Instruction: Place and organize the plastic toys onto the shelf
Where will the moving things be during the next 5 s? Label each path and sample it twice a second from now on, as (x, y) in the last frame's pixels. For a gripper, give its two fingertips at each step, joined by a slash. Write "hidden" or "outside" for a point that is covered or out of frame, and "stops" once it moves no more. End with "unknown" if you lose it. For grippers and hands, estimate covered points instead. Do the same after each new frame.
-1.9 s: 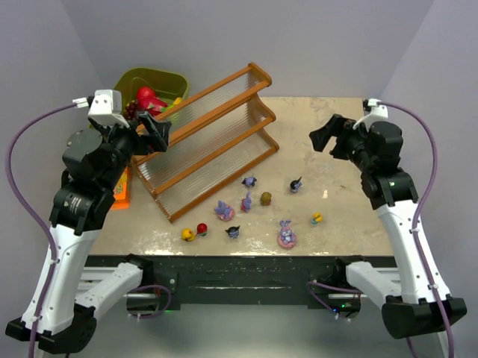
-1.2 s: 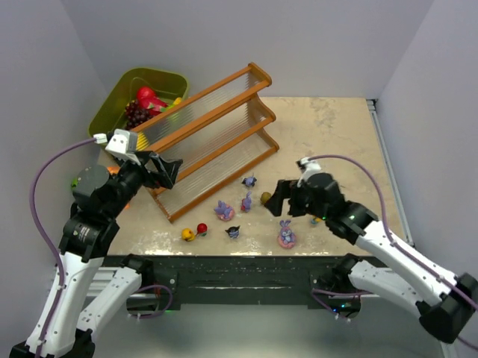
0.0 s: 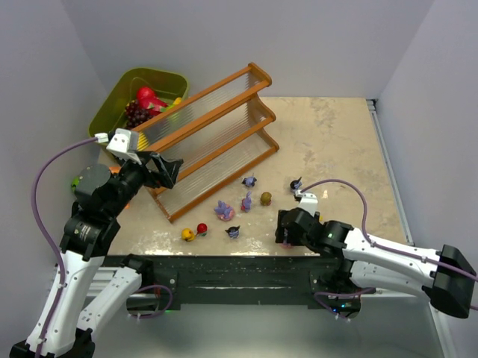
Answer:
purple bunny on pink cake base: (286, 235) (286, 235) (280, 223) hidden hidden hidden hidden hidden hidden hidden hidden
robot's left gripper: (154, 152)/(181, 159) (153, 154)/(180, 161) (143, 158)/(172, 162) (132, 158)/(162, 159) (128, 158)/(159, 158) (129, 158)/(160, 157) (131, 157)/(162, 157) (133, 156)/(163, 157) (129, 150)/(159, 154) (127, 144)/(157, 152) (126, 144)/(156, 153)
robot's right gripper: (276, 233)/(298, 234) (281, 232)/(292, 233) (275, 222)/(287, 222) (249, 185)/(261, 183) (251, 160)/(262, 158) (249, 153)/(259, 150) (246, 152)/(255, 149) (245, 150)/(255, 147) stops

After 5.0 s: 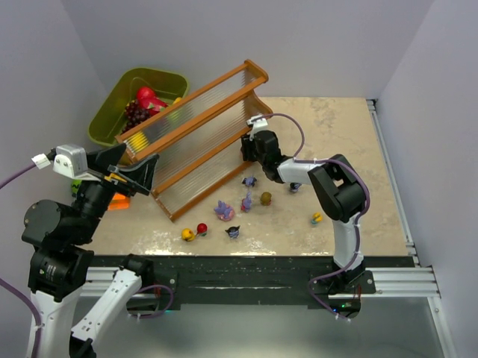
small purple bunny figure: (246, 202) (246, 202) (246, 202) (246, 202) (246, 202) (246, 202) (246, 202) (245, 201) (239, 183) (233, 174) (227, 174)
robot's left gripper: (126, 144)/(156, 153) (126, 144)/(156, 153) (125, 145)/(155, 154) (127, 147)/(157, 155) (144, 166)/(171, 170) (142, 170)/(170, 173) (140, 171)/(168, 173) (138, 173)/(166, 174) (129, 174)/(158, 175) (117, 173)/(147, 173) (122, 171)/(151, 170)
robot's right gripper: (244, 148)/(253, 146) (243, 150)/(255, 146) (244, 152)/(260, 147) (245, 145)/(264, 139) (247, 205)/(260, 197) (248, 201)/(256, 200) (246, 198)/(251, 198) (248, 197)/(248, 197) (244, 175)/(244, 175) (238, 170)/(239, 170) (228, 168)/(229, 168)

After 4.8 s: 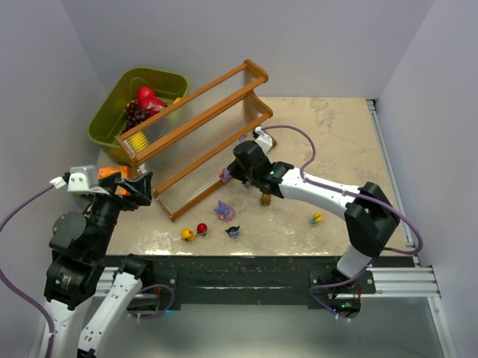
robot's right gripper: (231, 168)/(231, 168) (223, 163)/(223, 163) (225, 166)/(226, 167) (224, 165)/(224, 165) (220, 163)/(225, 166) (215, 162)/(228, 169) (213, 161)/(228, 168) (211, 185)/(226, 185) (211, 209)/(220, 207) (223, 202)/(226, 200) (229, 201)/(232, 198)

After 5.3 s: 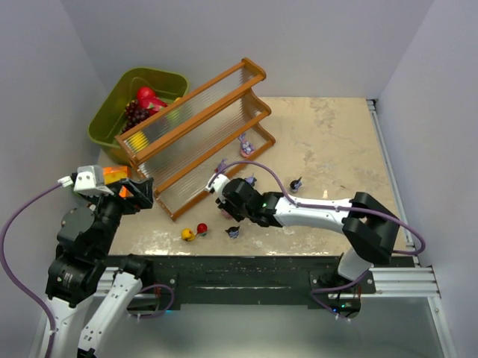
purple bunny on pink donut: (228, 210) (228, 210) (228, 210) (228, 210) (228, 210) (228, 210) (227, 207) (226, 201) (226, 194) (208, 187) (192, 190)
robot's right gripper: (230, 209)/(232, 206) (224, 208)/(232, 196) (220, 197)/(236, 196) (223, 199)/(229, 209) (223, 200)/(226, 208) (224, 201)/(226, 209) (225, 199)/(228, 207) (228, 204)/(228, 205) (226, 198)/(226, 198) (202, 190)/(202, 190) (189, 194)/(189, 194)

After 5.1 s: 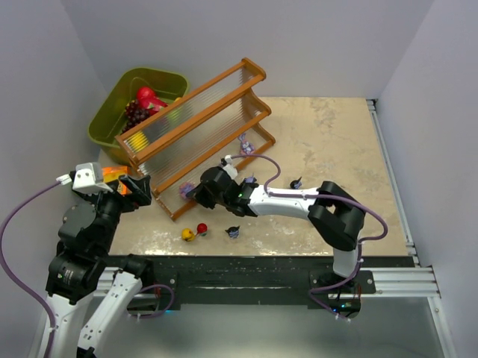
robot's right gripper: (189, 195)/(189, 195) (187, 196)/(188, 197) (185, 195)/(187, 197) (183, 191)/(189, 195) (183, 188)/(189, 193) (188, 190)/(189, 191) (189, 190)/(190, 191) (188, 188)/(189, 190) (186, 187)/(191, 192) (182, 183)/(191, 191) (189, 177)/(204, 188)

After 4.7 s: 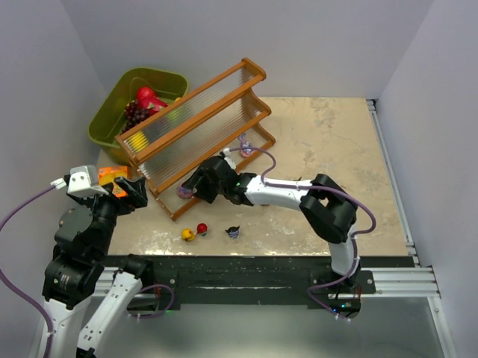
robot's left gripper: (112, 183)/(142, 177) (112, 183)/(142, 177) (113, 189)/(141, 182) (127, 196)/(152, 187) (128, 192)/(153, 184) (128, 191)/(152, 184) (128, 191)/(152, 184) (128, 191)/(152, 184) (122, 192)/(147, 183) (106, 196)/(130, 179) (98, 207)/(120, 187)
robot's right gripper: (184, 185)/(194, 193) (199, 180)/(217, 191) (244, 196)/(265, 196) (239, 228)/(261, 220) (232, 245)/(253, 234) (224, 241)/(243, 232) (226, 236)/(240, 230) (227, 232)/(238, 228) (223, 220)/(234, 216) (199, 168)/(212, 161) (166, 139)/(177, 130)

